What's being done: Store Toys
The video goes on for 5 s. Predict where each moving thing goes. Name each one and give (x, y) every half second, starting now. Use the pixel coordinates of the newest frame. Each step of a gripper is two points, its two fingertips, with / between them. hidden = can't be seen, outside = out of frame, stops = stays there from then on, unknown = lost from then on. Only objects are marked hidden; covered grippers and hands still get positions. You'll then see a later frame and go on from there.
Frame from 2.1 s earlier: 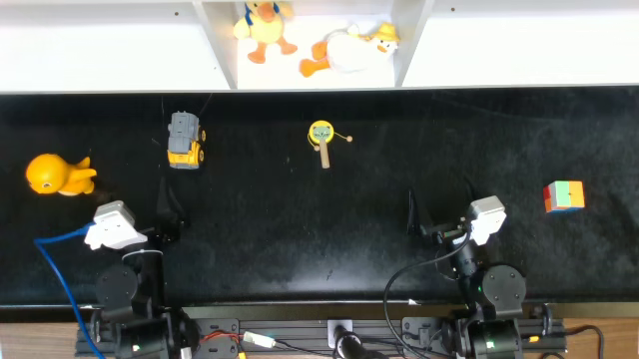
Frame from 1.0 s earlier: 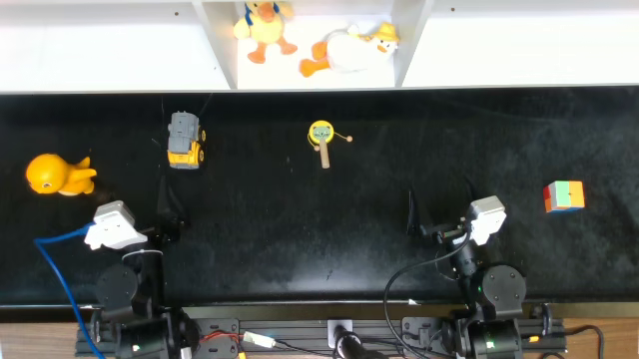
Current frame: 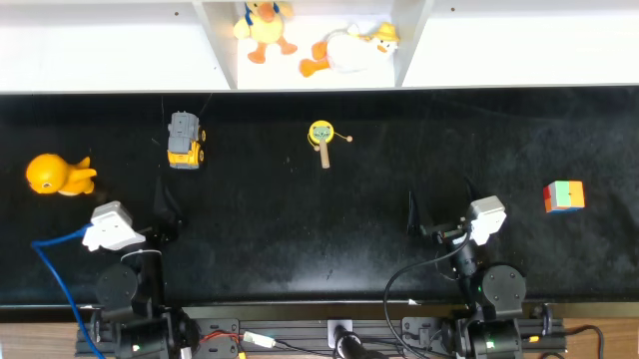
orange dinosaur toy: (60, 176) (60, 176) (60, 176) (60, 176) (60, 176) (60, 176) (60, 176) (60, 175) (50, 161) (41, 119) (51, 75)
robot's left gripper: (113, 195)/(160, 178) (114, 194)/(163, 179) outside/(42, 118) outside outside/(49, 159) (30, 182)/(84, 174) (29, 185)/(82, 180) (43, 178)/(70, 175) (49, 174)/(55, 173) (26, 117)/(31, 116) (43, 74)/(48, 73)

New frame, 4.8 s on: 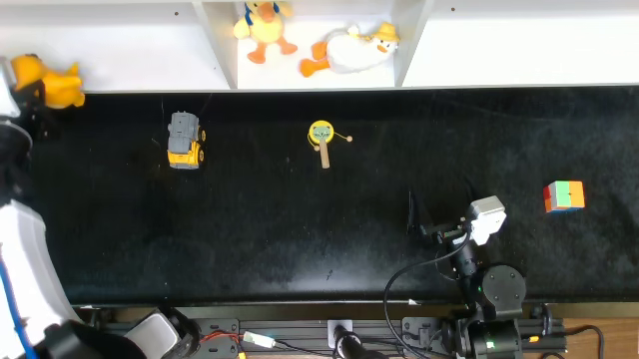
orange dinosaur toy: (48, 83) (56, 63) (55, 54) (55, 48) stops
robot's left gripper: (35, 83)/(40, 83) (45, 63)/(50, 62) (43, 52)/(48, 51) (48, 45)/(52, 44) (26, 49)/(78, 43) (29, 57)/(82, 50) (18, 69)/(76, 61) (15, 123)/(83, 111) (47, 222)/(121, 207) (69, 212)/(134, 199) (93, 169)/(146, 165)

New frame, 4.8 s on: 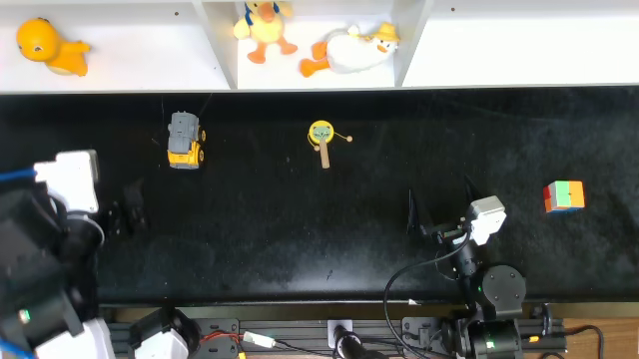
grey and yellow toy truck: (186, 141) (186, 141) (186, 141) (186, 141) (184, 143) (182, 145) (178, 142) (163, 117) (154, 85) (152, 63) (153, 57)
robot's left gripper: (84, 185)/(143, 179) (127, 151)/(176, 153) (148, 139)/(196, 146) (153, 140)/(198, 144) (161, 140)/(195, 142) (167, 141)/(190, 141) (167, 147)/(189, 146) (150, 129)/(174, 128) (140, 81)/(165, 80) (138, 56)/(162, 56) (129, 60)/(178, 60)

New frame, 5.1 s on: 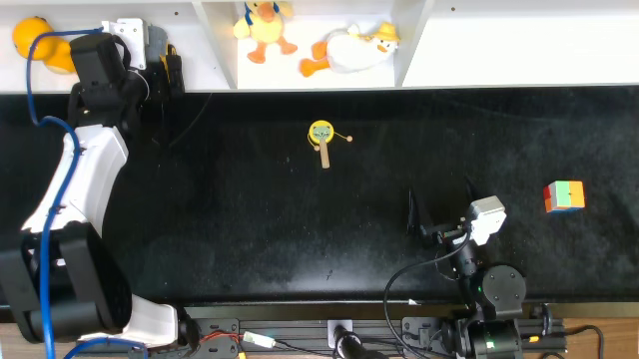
robot's left gripper: (129, 61)/(178, 60) (122, 69)/(174, 68) (133, 133)/(187, 130) (124, 189)/(185, 178) (117, 195)/(178, 182) (53, 196)/(114, 167) (98, 188)/(153, 173) (116, 191)/(169, 180) stops

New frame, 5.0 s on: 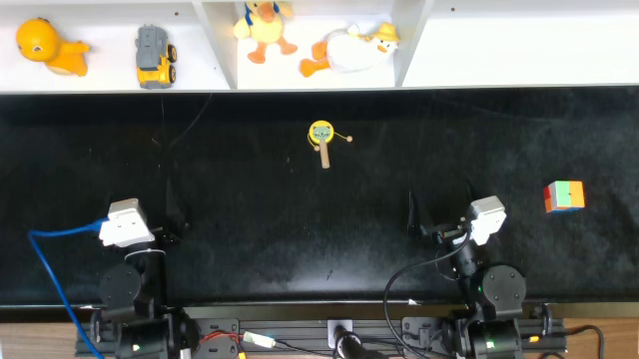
yellow rattle drum with wooden handle: (323, 141) (323, 141) (323, 141) (323, 141) hidden hidden hidden hidden hidden (335, 160) (376, 174)
robot's right gripper: (413, 189)/(464, 175) (414, 187)/(459, 178) (406, 190)/(437, 188) (383, 155)/(432, 148) (311, 164)/(363, 149) (307, 178)/(353, 166) (305, 173)/(341, 162) (313, 163)/(330, 157) (321, 160)/(326, 158) (337, 191)/(342, 190) (384, 193)/(391, 193)

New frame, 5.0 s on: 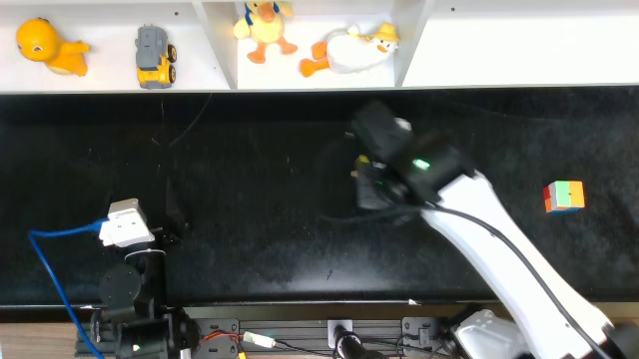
yellow rattle drum with wooden handle: (376, 174) (477, 131) (465, 90) (455, 58) (448, 43) (443, 42) (437, 46) stops
robot's right gripper: (384, 193)/(391, 193) (472, 157)/(479, 158) (459, 100)/(465, 100) (449, 77)/(456, 76) (445, 62)/(451, 61) (442, 60)/(448, 60) (422, 70)/(470, 65) (463, 127)/(514, 150) (486, 147)/(526, 186) (556, 180)/(577, 229) (561, 177)/(585, 222)

